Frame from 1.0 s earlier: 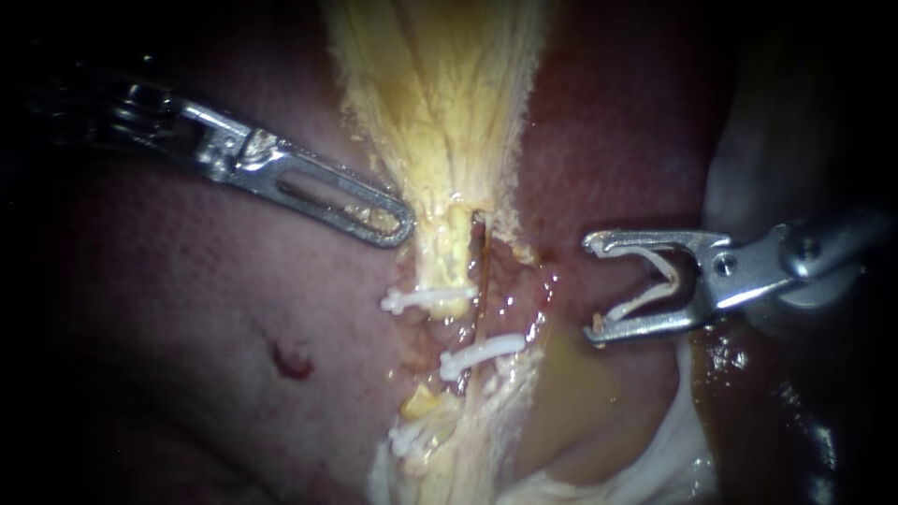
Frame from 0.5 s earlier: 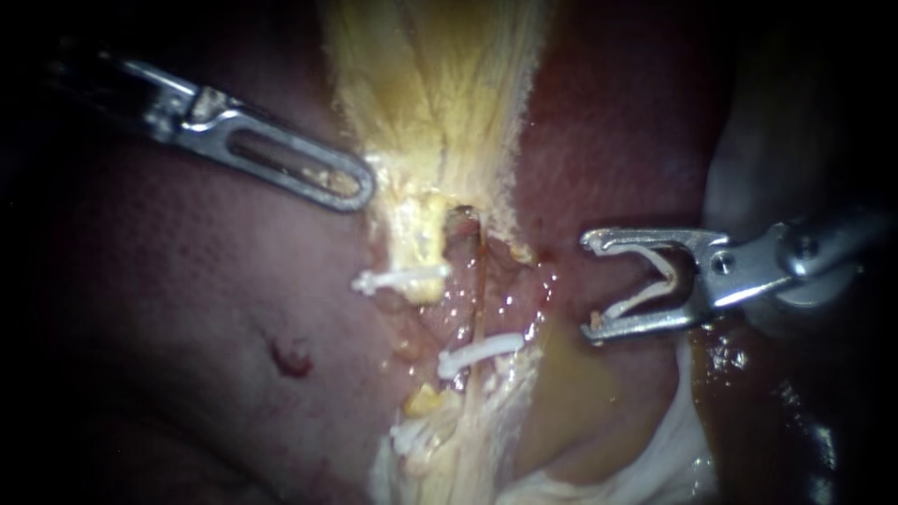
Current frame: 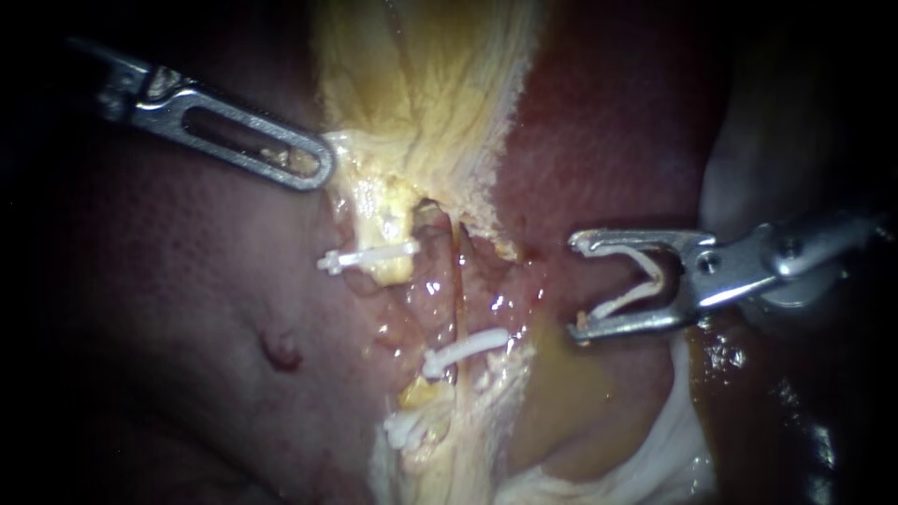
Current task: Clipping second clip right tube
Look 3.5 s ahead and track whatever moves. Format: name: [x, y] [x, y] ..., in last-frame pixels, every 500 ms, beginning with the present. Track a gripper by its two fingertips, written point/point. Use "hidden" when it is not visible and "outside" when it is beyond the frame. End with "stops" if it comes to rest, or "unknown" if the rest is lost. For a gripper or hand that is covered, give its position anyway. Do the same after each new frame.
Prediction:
white surgical clip: [626, 281] [577, 289] [529, 298] [485, 310] [467, 334] [467, 384] [465, 379] [464, 375]
white surgical clip: [464, 351] [464, 351] [464, 351] [464, 353] [464, 361] [467, 383] [466, 388] [467, 396]
right gripper: [571, 240]/[570, 337] [528, 254]/[525, 341] [486, 268]/[480, 346] [443, 281]/[435, 355] [421, 306]/[420, 382] [410, 359]/[425, 435] [409, 367]/[420, 419] [410, 377]/[415, 394]

